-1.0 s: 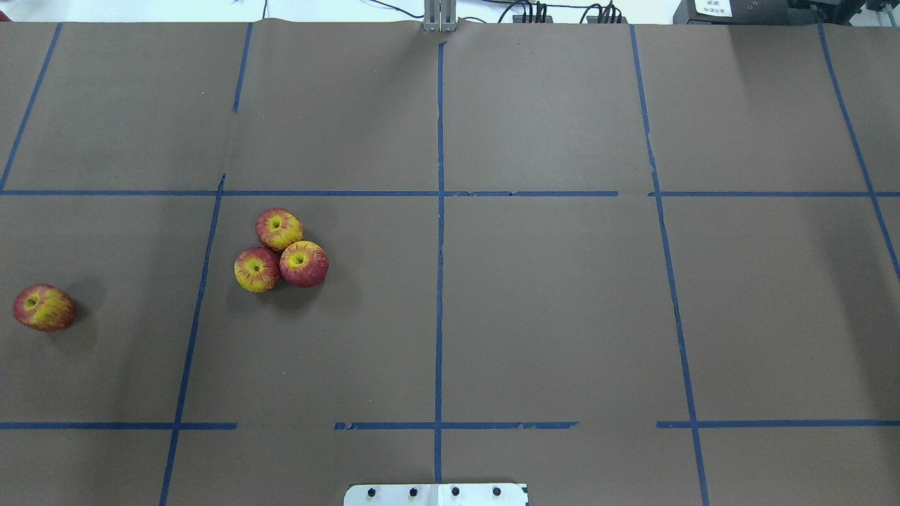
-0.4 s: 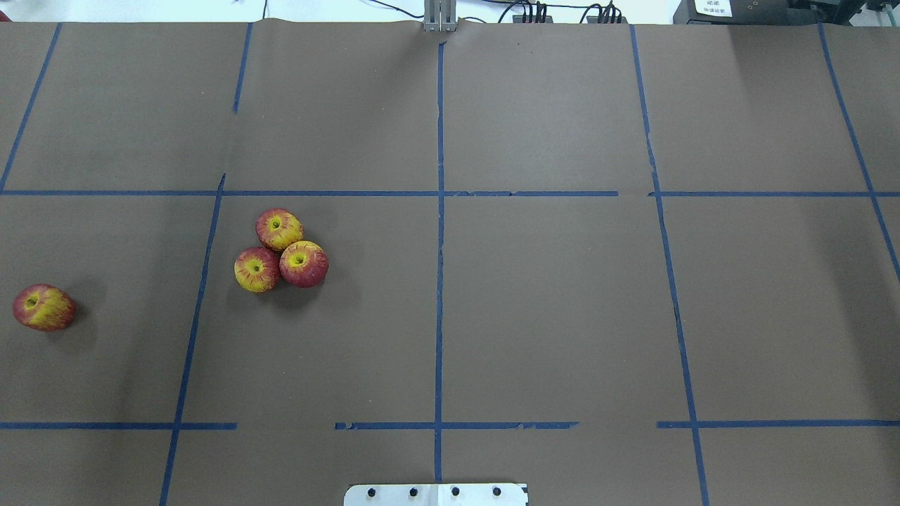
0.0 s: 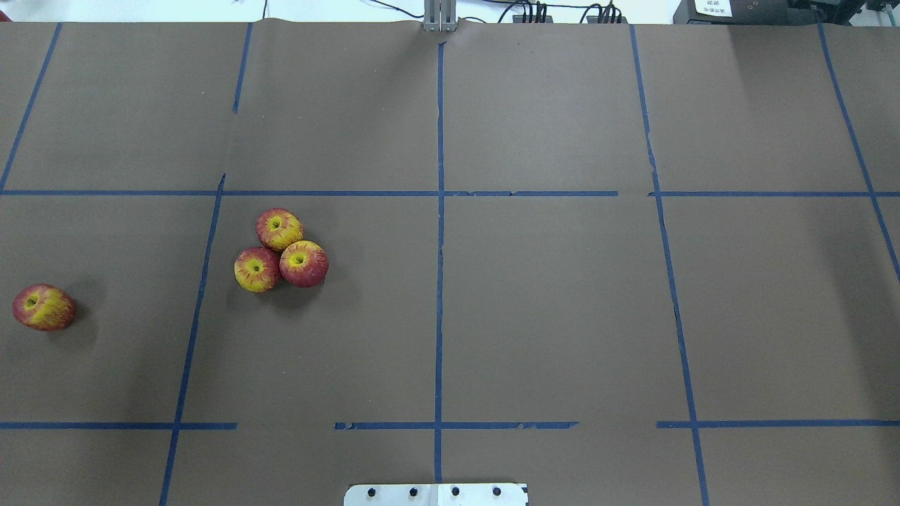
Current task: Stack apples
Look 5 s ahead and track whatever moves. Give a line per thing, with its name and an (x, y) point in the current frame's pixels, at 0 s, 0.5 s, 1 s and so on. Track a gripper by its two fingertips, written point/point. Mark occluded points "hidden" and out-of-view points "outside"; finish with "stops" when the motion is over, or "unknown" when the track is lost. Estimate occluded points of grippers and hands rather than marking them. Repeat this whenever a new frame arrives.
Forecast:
red-yellow apple: (45, 308) (45, 308) (45, 308) (45, 308) (45, 308) (45, 308) (68, 290) (103, 261) (151, 235) (226, 237) (256, 238)
robot's left gripper: outside outside outside outside/(27, 268) outside/(46, 285) (11, 306)/(63, 304) (20, 316)/(70, 315) (64, 287)/(104, 286) (171, 243)/(214, 235) (229, 249)/(271, 242) (239, 249)/(282, 243)

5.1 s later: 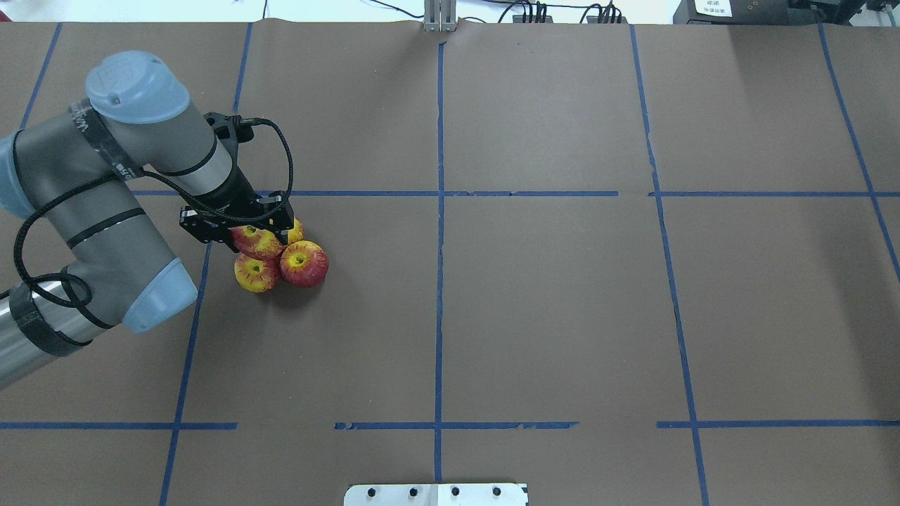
robot's left gripper: (241, 248)/(283, 242) (245, 249)/(286, 243) (250, 255)/(292, 250) (241, 254)/(296, 247) (209, 224)/(267, 217) (101, 172)/(166, 169) outside outside outside stops

